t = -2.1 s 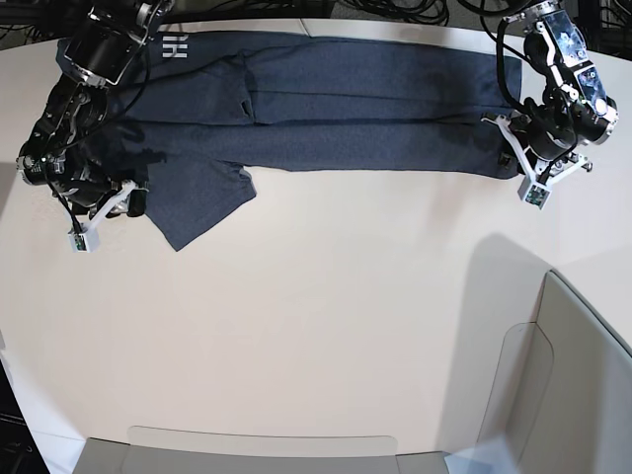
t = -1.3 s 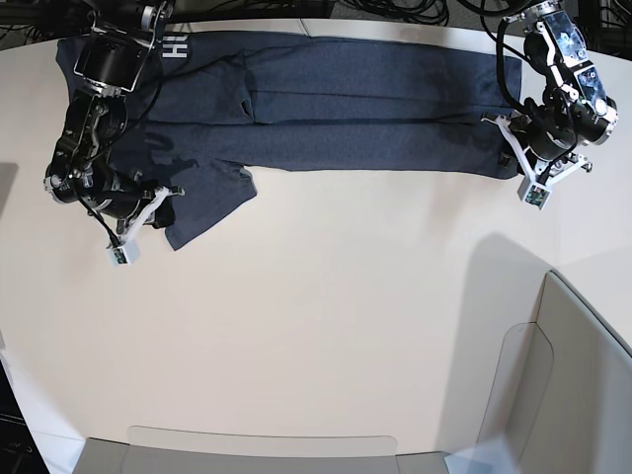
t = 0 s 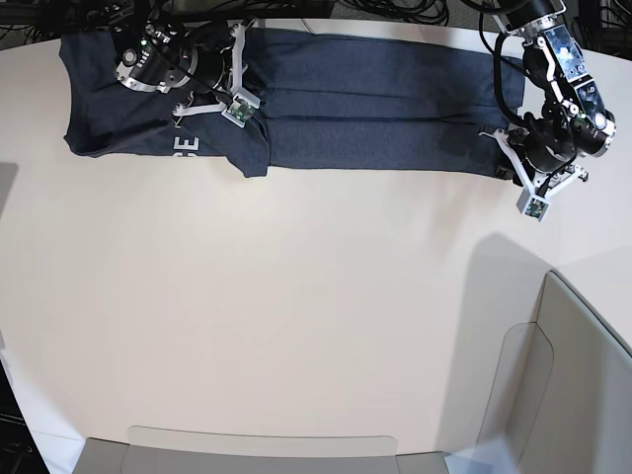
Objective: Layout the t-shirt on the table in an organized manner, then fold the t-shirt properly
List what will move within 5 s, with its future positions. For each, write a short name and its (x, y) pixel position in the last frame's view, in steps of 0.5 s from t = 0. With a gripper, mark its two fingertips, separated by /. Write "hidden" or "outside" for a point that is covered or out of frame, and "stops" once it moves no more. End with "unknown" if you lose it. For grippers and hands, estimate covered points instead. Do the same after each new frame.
robot's left gripper: (478, 195)/(464, 186) (478, 201)/(464, 192) (478, 200)/(464, 191) (478, 199)/(464, 191) (468, 198)/(454, 190) (467, 198)/(453, 191) (465, 197)/(451, 190) (471, 198)/(457, 190) (552, 196)/(526, 194) (518, 136)/(501, 137) (502, 129)/(485, 128)
robot's right gripper: (243, 98)/(243, 98) (229, 89)/(228, 90) (235, 80)/(222, 99) (238, 107)/(217, 130) (220, 139)/(194, 154) (174, 131)/(174, 131) (115, 82)/(115, 82) (133, 112)/(133, 112) (136, 134)/(136, 134) (129, 142)/(129, 142) (127, 143)/(122, 144)

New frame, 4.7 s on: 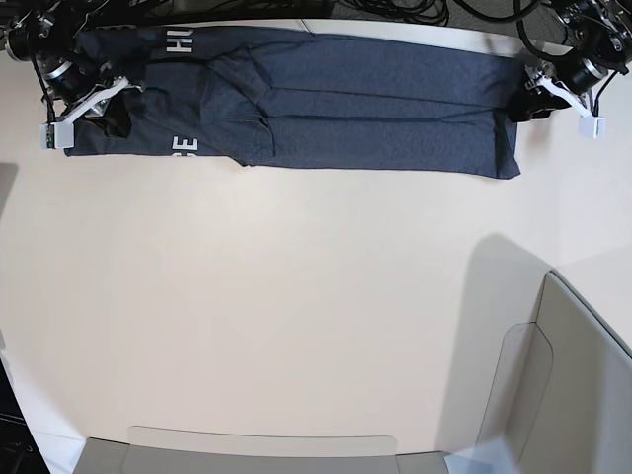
navy t-shirt: (287, 99) (287, 99) (287, 99) (287, 99) (287, 99) (287, 99) (271, 103) (243, 104) (231, 101) stops
robot's left gripper: (503, 129)/(486, 128) (502, 129)/(485, 128) (480, 132)/(464, 130) (462, 133)/(446, 128) (465, 124)/(451, 120) (459, 119)/(458, 119) (433, 148)/(431, 146) (312, 131)/(311, 129) (273, 104)/(273, 101) (268, 89)/(267, 86) (256, 87)/(255, 85)
robot's right gripper: (125, 144)/(125, 144) (131, 143)/(119, 144) (131, 147)/(118, 148) (130, 147)/(117, 148) (129, 148)/(116, 149) (115, 146)/(102, 146) (61, 134)/(48, 134) (29, 107)/(17, 105) (35, 105)/(23, 103) (48, 93)/(36, 90) (48, 93)/(36, 91)

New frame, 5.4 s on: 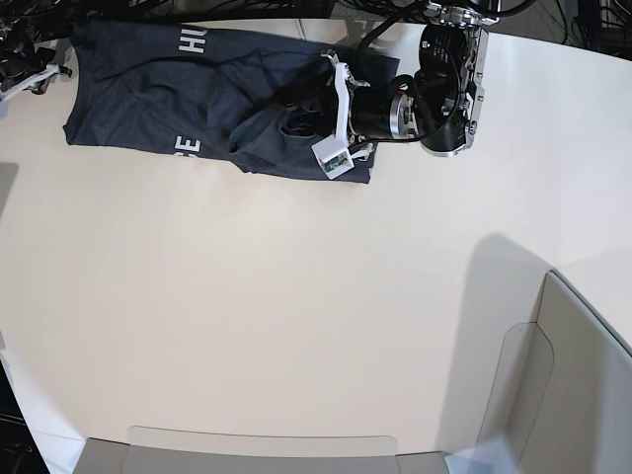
robot's left gripper: (248, 94)/(244, 79) (250, 104)/(244, 83) (246, 92)/(243, 82) (222, 88)/(221, 77) (316, 145)/(316, 144) (286, 92)/(286, 91) (253, 50)/(253, 48) (251, 77)/(251, 76) (217, 102)/(216, 101) (280, 142)/(279, 141) (309, 117)/(308, 116)
robot's right gripper: (48, 93)/(36, 91) (48, 93)/(36, 91) (48, 94)/(36, 92) (47, 94)/(35, 92) (57, 91)/(46, 88) (58, 94)/(46, 91) (58, 97)/(47, 94) (56, 102)/(45, 99) (55, 103)/(44, 99) (56, 106)/(44, 103) (44, 140)/(20, 137)

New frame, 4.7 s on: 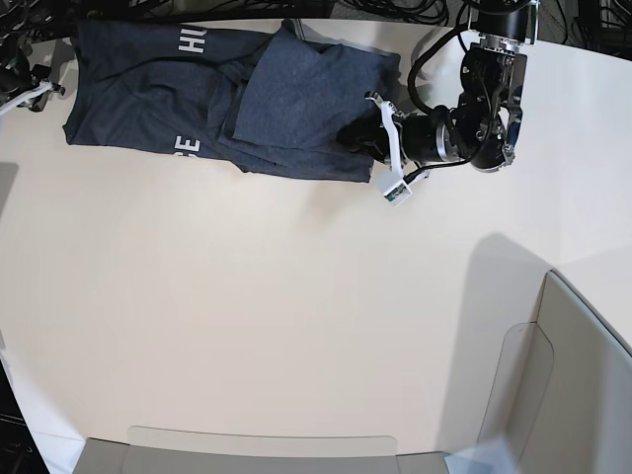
navy t-shirt: (226, 100) (226, 100) (226, 100) (228, 100) (229, 100) (239, 104) (249, 110) (276, 116) (304, 122) (311, 132) (315, 135)
robot's left gripper: (306, 126)/(306, 125) (314, 116)/(314, 115) (314, 117)/(313, 116) (313, 117)/(312, 116) (313, 117)/(313, 116) (330, 116)/(330, 116) (363, 114)/(362, 113) (366, 112)/(365, 112) (365, 111)/(364, 110) (354, 108)/(354, 107) (347, 111)/(347, 111)
robot's right gripper: (48, 112)/(37, 109) (53, 141)/(31, 139) (76, 115)/(62, 107) (83, 114)/(70, 106) (117, 120)/(103, 115) (122, 116)/(121, 115) (123, 140)/(122, 140) (189, 165)/(186, 166) (297, 163)/(295, 164) (314, 190)/(311, 192) (351, 175)/(349, 178)

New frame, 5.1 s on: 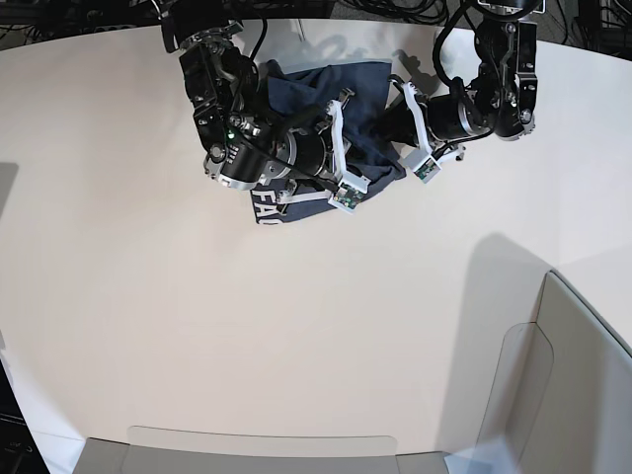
navy t-shirt: (316, 135) (314, 137) (310, 138) (307, 139) (306, 143) (305, 144) (305, 144) (305, 143) (303, 143) (321, 145) (320, 145)
robot's left gripper: (347, 111)/(347, 111) (348, 115)/(347, 115) (348, 116)/(347, 115) (347, 116)/(346, 115) (345, 124)/(345, 124) (381, 152)/(381, 152) (329, 157)/(329, 157) (286, 116)/(286, 116) (326, 108)/(326, 108) (334, 143)/(334, 142) (270, 118)/(270, 118)
robot's right gripper: (350, 173)/(349, 176) (367, 153)/(352, 190) (413, 175)/(394, 225) (295, 255)/(294, 255) (348, 167)/(347, 168) (366, 202)/(366, 203) (259, 249)/(258, 250) (268, 195)/(268, 195) (264, 195)/(264, 195) (256, 213)/(256, 213) (256, 198)/(255, 198)

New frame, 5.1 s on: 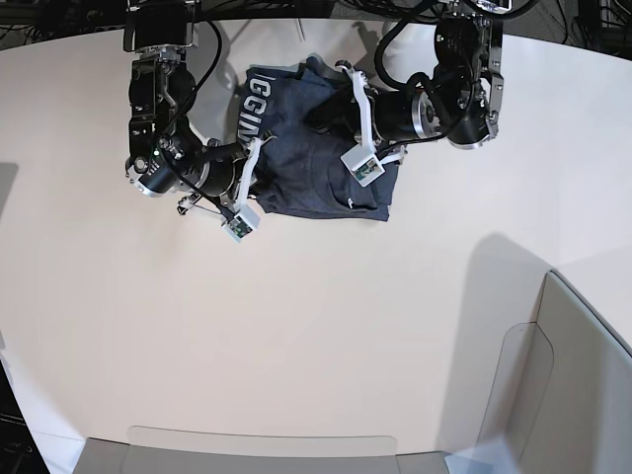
navy t-shirt: (320, 145) (320, 144) (322, 145) (326, 146) (329, 147) (321, 152) (248, 165) (130, 156) (68, 144) (47, 143) (62, 158)
robot's left gripper: (270, 108)/(270, 108) (324, 113)/(323, 113) (320, 157)/(320, 157) (309, 163)/(308, 162) (368, 204)/(368, 204) (384, 192)/(384, 192) (387, 180)/(387, 180) (382, 173)/(382, 173) (381, 167)/(381, 167) (380, 155)/(380, 155) (381, 156)/(380, 156)
robot's right gripper: (261, 196)/(260, 197) (261, 187)/(260, 188) (237, 154)/(236, 155) (259, 158)/(258, 158) (291, 193)/(291, 194) (307, 151)/(307, 152) (218, 169)/(217, 170) (101, 149)/(101, 149) (25, 120)/(25, 120) (38, 127)/(38, 127) (55, 143)/(55, 143)

